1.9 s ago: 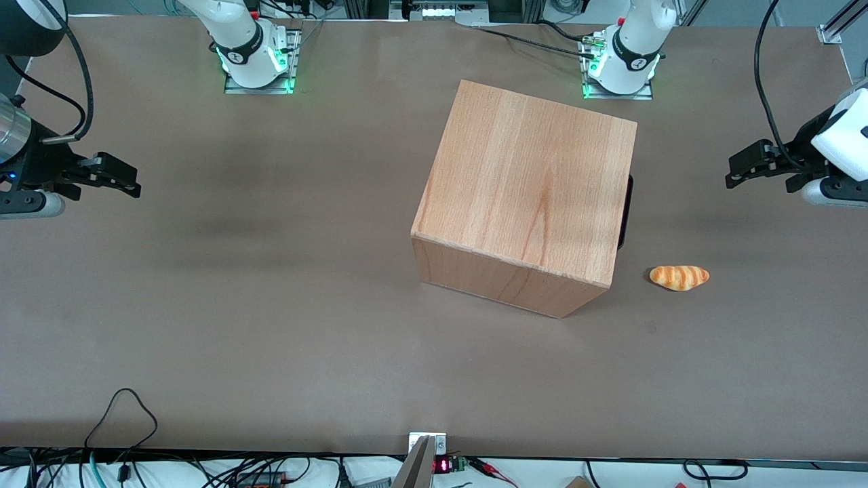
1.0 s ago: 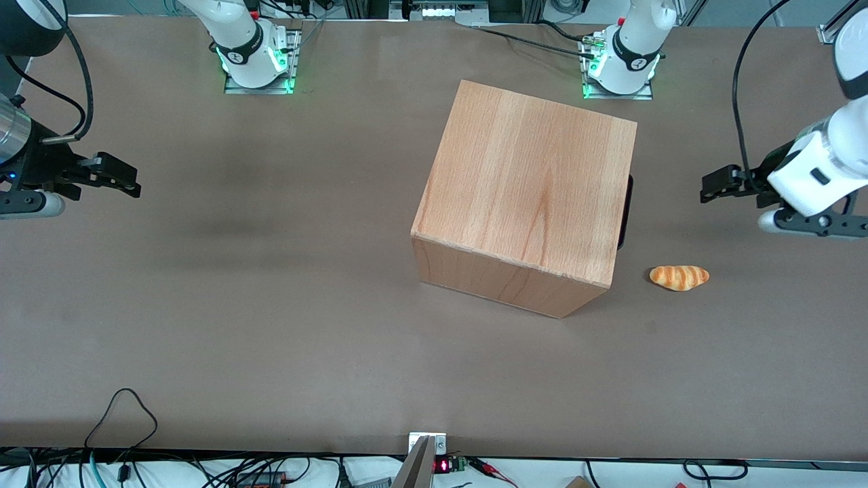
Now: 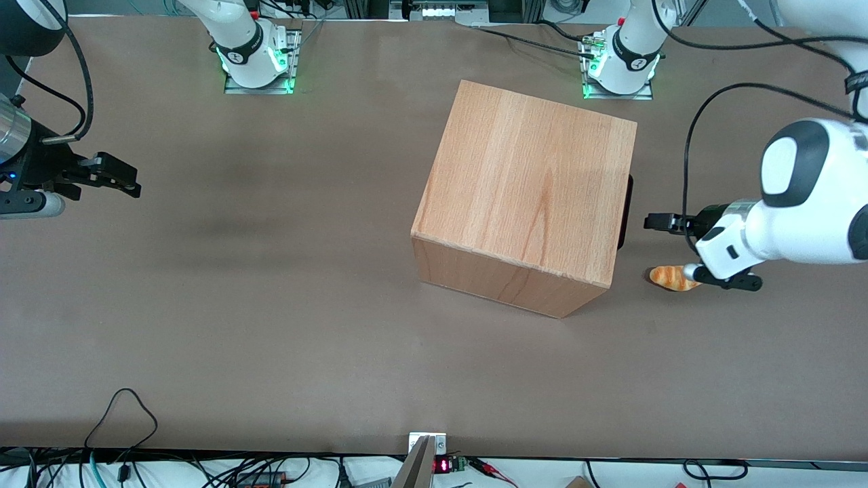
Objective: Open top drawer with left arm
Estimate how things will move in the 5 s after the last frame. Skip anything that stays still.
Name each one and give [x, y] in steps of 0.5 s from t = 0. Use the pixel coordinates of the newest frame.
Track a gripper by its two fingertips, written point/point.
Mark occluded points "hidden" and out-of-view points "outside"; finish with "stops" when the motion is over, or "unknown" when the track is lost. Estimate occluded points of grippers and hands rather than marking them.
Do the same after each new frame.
wooden top drawer with black handle: [555, 213] [555, 213] [555, 213] [555, 213] [555, 213] [555, 213] [564, 215] [590, 220] [617, 224] [643, 228] [668, 232]
gripper: [646, 223]/[686, 231] [632, 214]/[668, 224] [628, 208]/[663, 221] [621, 208]/[655, 222] [614, 209]/[647, 223] [614, 216]/[647, 229] [620, 223]/[653, 236] [655, 234]/[689, 246] [675, 245]/[708, 254] [695, 250]/[727, 258] [727, 255]/[758, 260]

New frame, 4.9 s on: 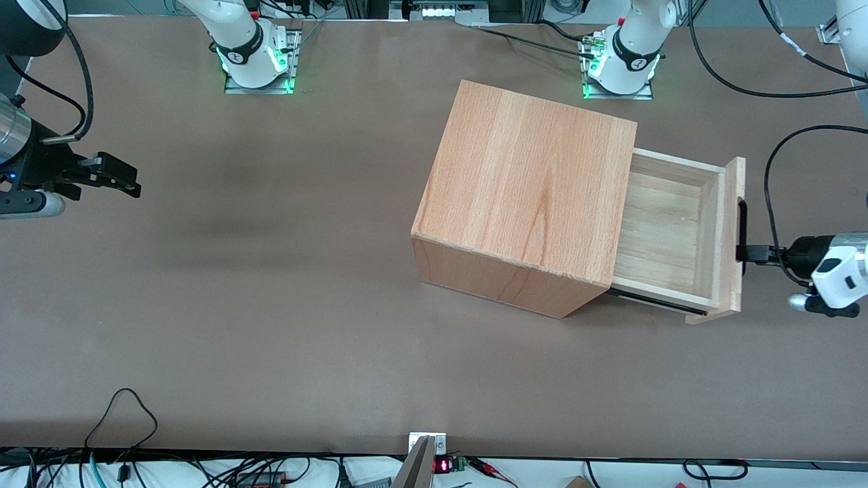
wooden top drawer with black handle: [667, 232] [676, 232] [686, 233] stops
gripper: [724, 254]/[755, 260] [746, 257]/[776, 260] [750, 255]/[780, 259] [762, 258]/[794, 263] [766, 249]/[799, 256] [787, 238]/[822, 247] [811, 209]/[857, 220] [766, 177]/[818, 189] [730, 160]/[784, 171] [732, 151]/[789, 161] [732, 147]/[788, 153]

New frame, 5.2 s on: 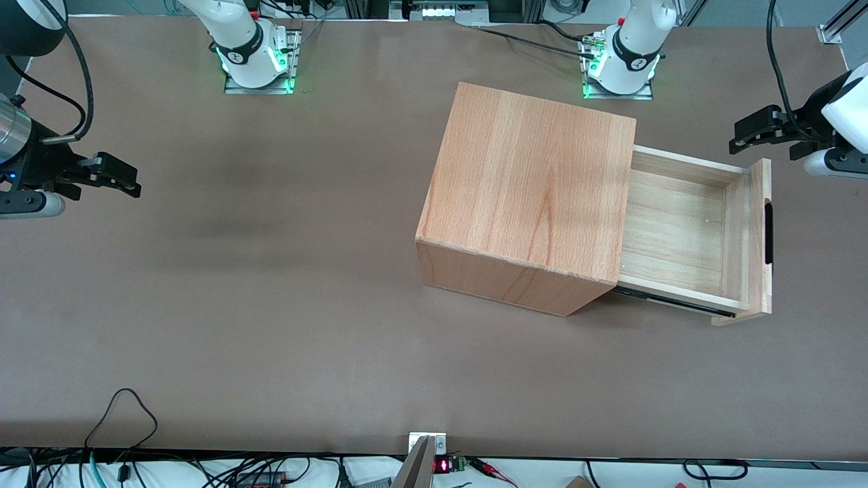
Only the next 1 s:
gripper: [732, 149]/[788, 155] [733, 158]/[789, 162] [724, 165]/[778, 170]

